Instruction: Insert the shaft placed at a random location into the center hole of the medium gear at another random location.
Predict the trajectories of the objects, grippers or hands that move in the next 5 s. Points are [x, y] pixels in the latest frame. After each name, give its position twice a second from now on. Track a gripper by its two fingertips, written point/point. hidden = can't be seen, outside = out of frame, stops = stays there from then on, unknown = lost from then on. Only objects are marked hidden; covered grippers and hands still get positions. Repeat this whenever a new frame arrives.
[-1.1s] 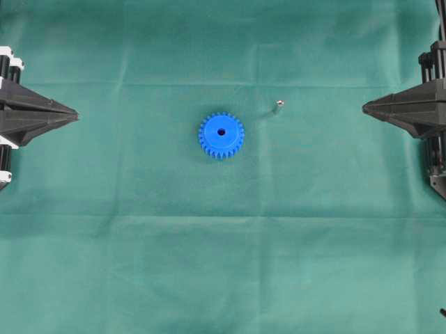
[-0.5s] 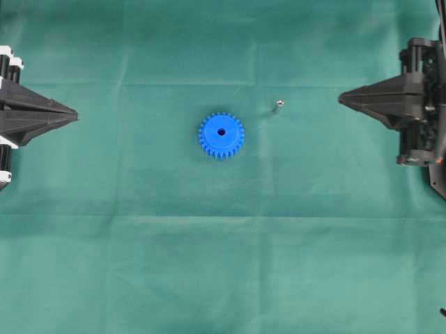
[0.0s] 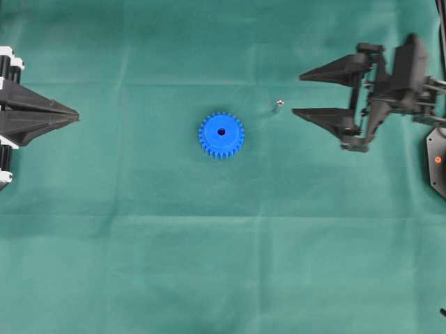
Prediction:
small metal shaft: [278, 107] [278, 107] [278, 107] [278, 104] [278, 94] [276, 95] [235, 111] [220, 119] [221, 124] [221, 127] [221, 131]
robot's left gripper: [57, 102]/[56, 107] [59, 103]/[59, 108] [62, 104]/[61, 109] [62, 105]/[62, 110] [62, 105]/[62, 110] [64, 106]/[64, 111] stops
robot's right gripper: [290, 112]/[297, 75] [271, 116]/[280, 85] [271, 111]/[277, 91] [272, 105]/[274, 100] [274, 91]/[276, 85] [271, 93]/[272, 87] [226, 109]/[227, 103] [211, 118]/[212, 111] [212, 124]/[213, 118] [213, 126]/[214, 120] [213, 131]/[214, 125]

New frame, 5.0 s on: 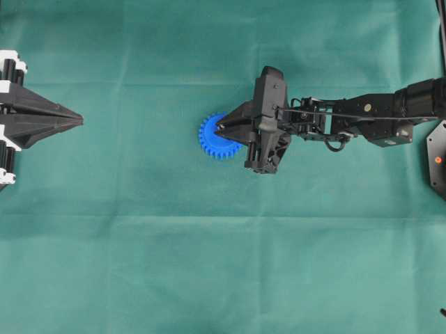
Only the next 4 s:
robot's right gripper: [213, 131]/[214, 125] [213, 131]/[214, 126] [211, 144]/[215, 115] [211, 141]/[216, 103] [215, 136]/[221, 96] [243, 136]/[248, 96] [286, 137]/[290, 95] [293, 137]/[297, 95] [293, 137]/[297, 95]

